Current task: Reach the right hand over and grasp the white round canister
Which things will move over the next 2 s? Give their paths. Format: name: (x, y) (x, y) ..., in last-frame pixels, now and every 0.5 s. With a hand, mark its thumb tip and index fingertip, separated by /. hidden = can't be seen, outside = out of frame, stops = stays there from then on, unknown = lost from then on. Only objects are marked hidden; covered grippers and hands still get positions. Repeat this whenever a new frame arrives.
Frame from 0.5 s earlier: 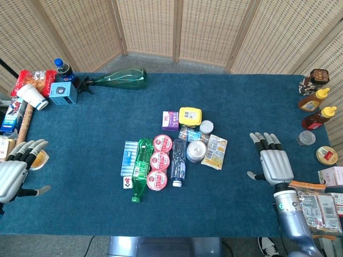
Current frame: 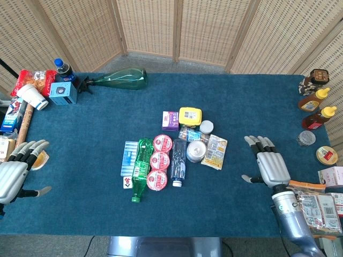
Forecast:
white round canister: (196, 152) (196, 152) (196, 152) (196, 153) (197, 160)
left hand: (51, 187)/(49, 143) (47, 187)/(44, 142) (45, 186)/(41, 141) (43, 186)/(38, 141) (40, 185)/(33, 140)
right hand: (242, 176)/(245, 137) (217, 177)/(216, 139) (202, 173)/(199, 137) (198, 170)/(194, 138) (200, 169)/(191, 148)

